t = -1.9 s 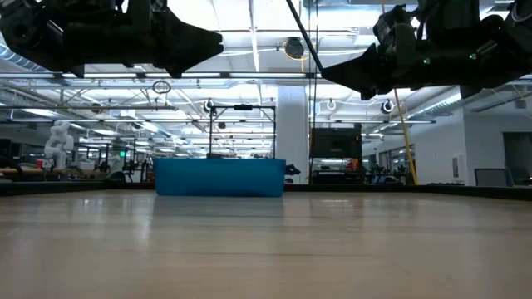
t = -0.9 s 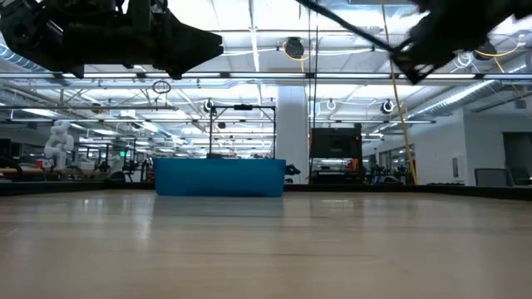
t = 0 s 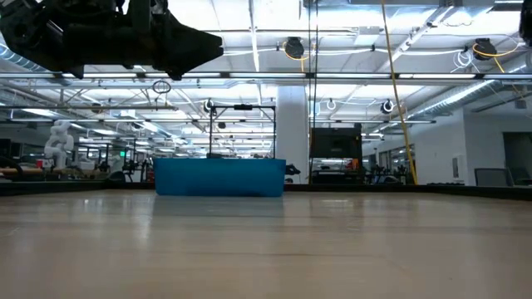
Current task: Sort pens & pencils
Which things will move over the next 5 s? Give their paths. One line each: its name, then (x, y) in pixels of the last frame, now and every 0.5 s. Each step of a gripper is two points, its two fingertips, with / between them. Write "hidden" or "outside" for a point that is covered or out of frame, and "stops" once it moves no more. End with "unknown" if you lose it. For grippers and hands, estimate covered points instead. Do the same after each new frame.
robot's left gripper: (223, 50)/(221, 41) (223, 53)/(220, 44) (223, 53)/(220, 43) (223, 53)/(220, 43) (223, 52)/(220, 43) (221, 56)/(218, 46) (174, 44)/(171, 36) (148, 48)/(148, 47) (140, 82)/(140, 82) (134, 96)/(134, 96) (136, 81)/(136, 81)
robot's right gripper: outside outside outside outside outside (355, 88)/(355, 88) (327, 60)/(327, 60) (328, 67)/(328, 67) (333, 61)/(333, 61) (335, 65)/(335, 65) (335, 66)/(335, 66)

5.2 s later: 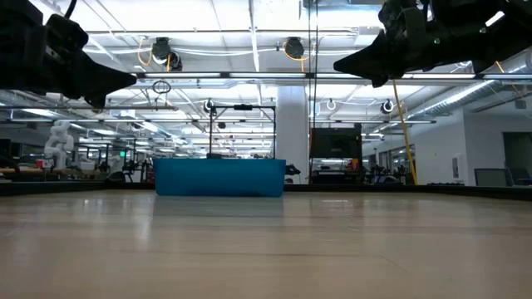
robot's right gripper: (335, 67)/(335, 67) (339, 66)/(339, 66) (384, 55)/(384, 55) (407, 53)/(407, 53) (409, 90)/(409, 90) (410, 107)/(410, 107) stops

